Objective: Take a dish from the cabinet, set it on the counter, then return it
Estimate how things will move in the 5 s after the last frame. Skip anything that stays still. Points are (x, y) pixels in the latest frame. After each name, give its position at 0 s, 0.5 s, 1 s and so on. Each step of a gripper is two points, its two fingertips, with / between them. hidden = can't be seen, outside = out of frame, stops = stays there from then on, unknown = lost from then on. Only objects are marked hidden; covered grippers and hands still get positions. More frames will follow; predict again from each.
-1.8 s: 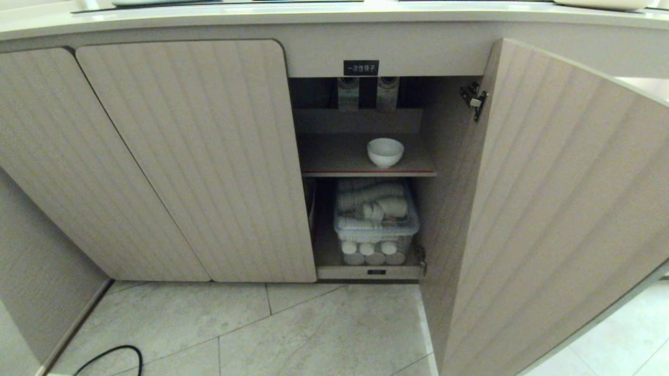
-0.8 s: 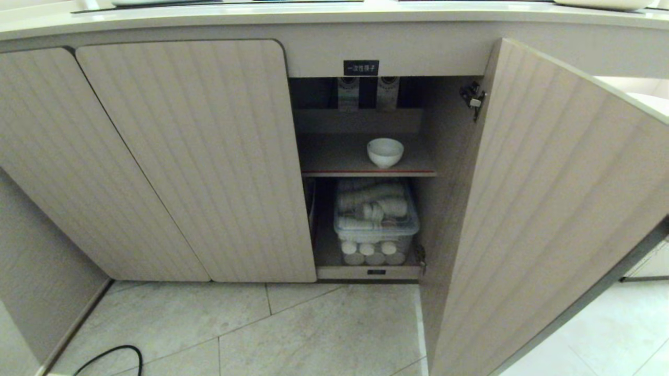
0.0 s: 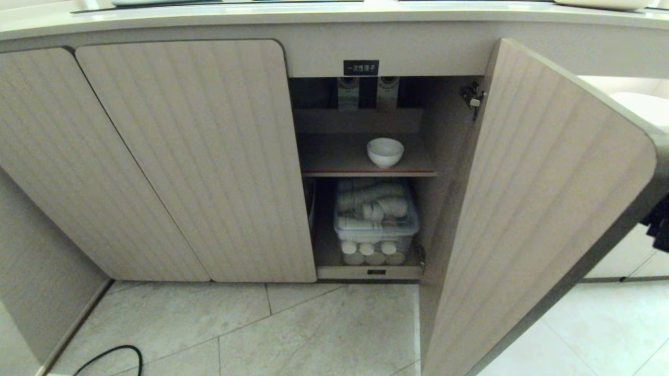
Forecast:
ribbed beige cabinet door: (534, 206) (524, 203) (505, 200) (472, 194) (431, 187) (408, 182) (389, 177) (382, 170) (382, 165) (382, 160) (382, 157)
robot's right gripper: (559, 187)/(560, 187) (539, 173)/(540, 173) (516, 161)/(517, 162) (486, 157)/(488, 157) (460, 153)/(462, 154) (441, 142)/(443, 142) (416, 130)/(418, 130) (411, 125)/(413, 125) (418, 130)/(420, 130) (456, 139)/(459, 139) (550, 183)/(552, 183)

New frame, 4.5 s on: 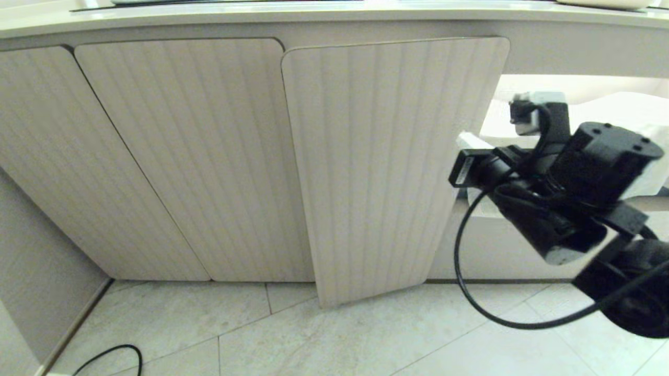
robot's right gripper: (461, 141)/(463, 141) (558, 187)/(560, 187) (648, 270)/(651, 270) outside outside outside outside outside outside stops

